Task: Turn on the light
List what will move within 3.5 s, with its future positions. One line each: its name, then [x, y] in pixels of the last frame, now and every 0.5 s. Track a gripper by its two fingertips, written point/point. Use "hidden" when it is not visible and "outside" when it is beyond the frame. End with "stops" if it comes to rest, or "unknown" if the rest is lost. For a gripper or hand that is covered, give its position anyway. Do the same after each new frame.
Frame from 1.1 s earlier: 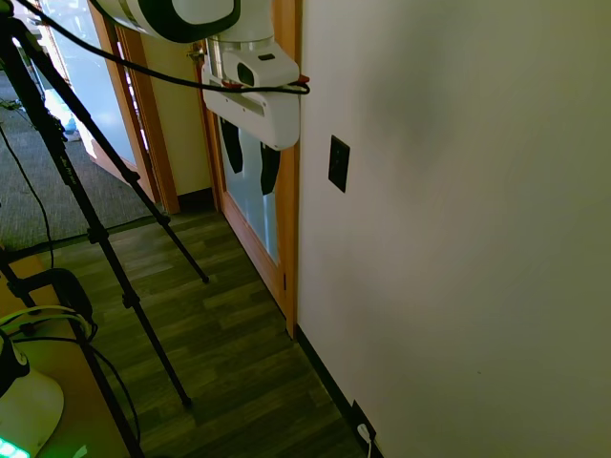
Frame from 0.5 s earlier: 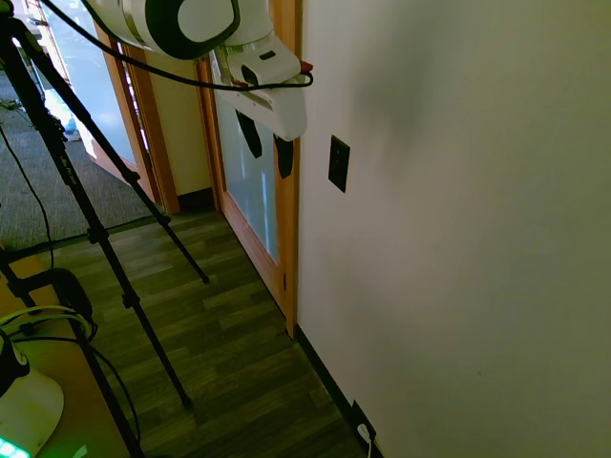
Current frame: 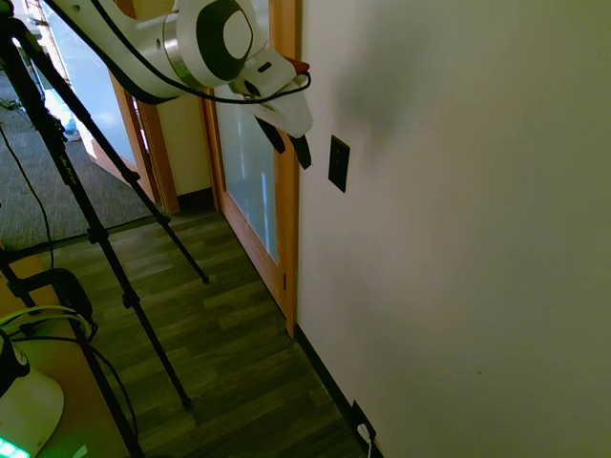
white robot gripper with black fingers: [282, 153]/[306, 169] [292, 156]/[314, 173] [302, 159]/[323, 177] [311, 162]/[333, 179] [320, 164]/[343, 181] [326, 168]/[344, 181] [328, 171]/[340, 179] [333, 175]/[338, 177]

